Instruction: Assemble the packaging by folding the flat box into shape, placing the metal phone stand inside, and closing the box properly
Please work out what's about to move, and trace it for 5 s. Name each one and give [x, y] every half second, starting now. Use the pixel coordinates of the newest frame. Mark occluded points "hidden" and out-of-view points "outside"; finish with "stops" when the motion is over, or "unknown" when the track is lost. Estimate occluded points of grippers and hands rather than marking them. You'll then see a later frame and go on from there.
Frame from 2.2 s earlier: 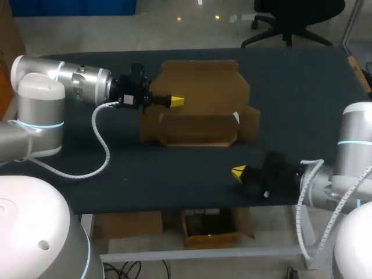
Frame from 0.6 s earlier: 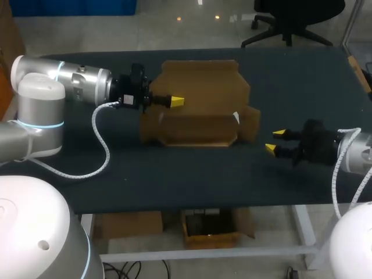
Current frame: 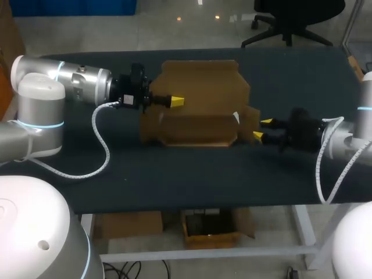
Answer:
robot's right gripper: [263, 129] [257, 125] [253, 127] [252, 132] [251, 132] [249, 131] [245, 134] [239, 137] [236, 141] [237, 150] [249, 161]

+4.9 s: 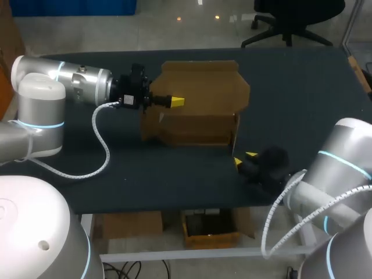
robot's right gripper: [245, 159] [254, 161] [261, 156] [258, 150] [254, 140] [251, 137] [246, 130] [240, 130] [235, 131] stops

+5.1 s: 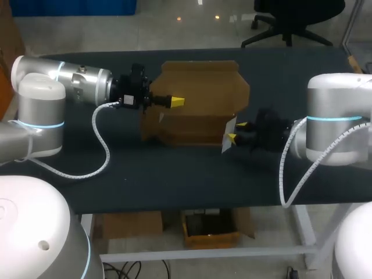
robot's right gripper: [238, 131] [236, 130] [234, 131] [236, 133] [235, 132] [233, 131] [232, 130] [232, 130] [232, 129] [232, 128] [231, 126]

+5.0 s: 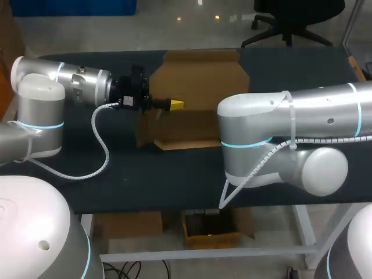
brown cardboard box: [196, 101] [197, 109] [207, 117] [214, 117] [220, 111] [225, 103] [230, 95] [227, 88] [217, 86] [211, 85] [206, 91]
robot's left gripper: [178, 100] [171, 94] [155, 91] [139, 94] [129, 95] [118, 101] [114, 99] [115, 99] [111, 99] [113, 101] [115, 104]
robot's right gripper: [231, 126] [230, 129] [234, 130] [240, 125] [242, 117] [243, 116] [243, 116] [247, 112] [247, 115] [247, 116] [245, 122]

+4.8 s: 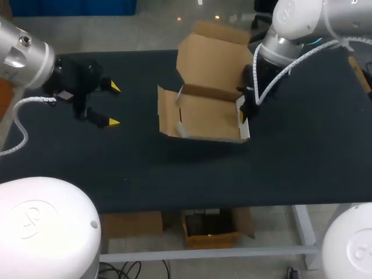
brown cardboard box: [208, 88] [202, 98] [198, 106] [197, 110] [196, 113] [196, 115] [196, 115] [196, 115] [196, 114] [197, 115] [199, 118]
robot's right gripper: [246, 119] [242, 129] [242, 132] [240, 135] [239, 135] [240, 136] [238, 138] [239, 138] [238, 138] [239, 140] [243, 144]

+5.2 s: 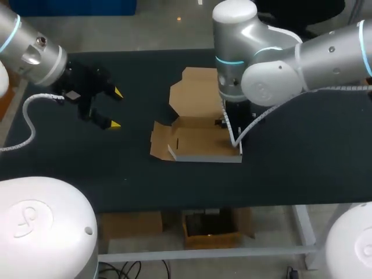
robot's left gripper: [116, 109] [116, 109] [116, 109] [116, 109] [116, 109] [116, 109] [116, 109] [116, 109] [116, 109] [118, 115] [128, 128]

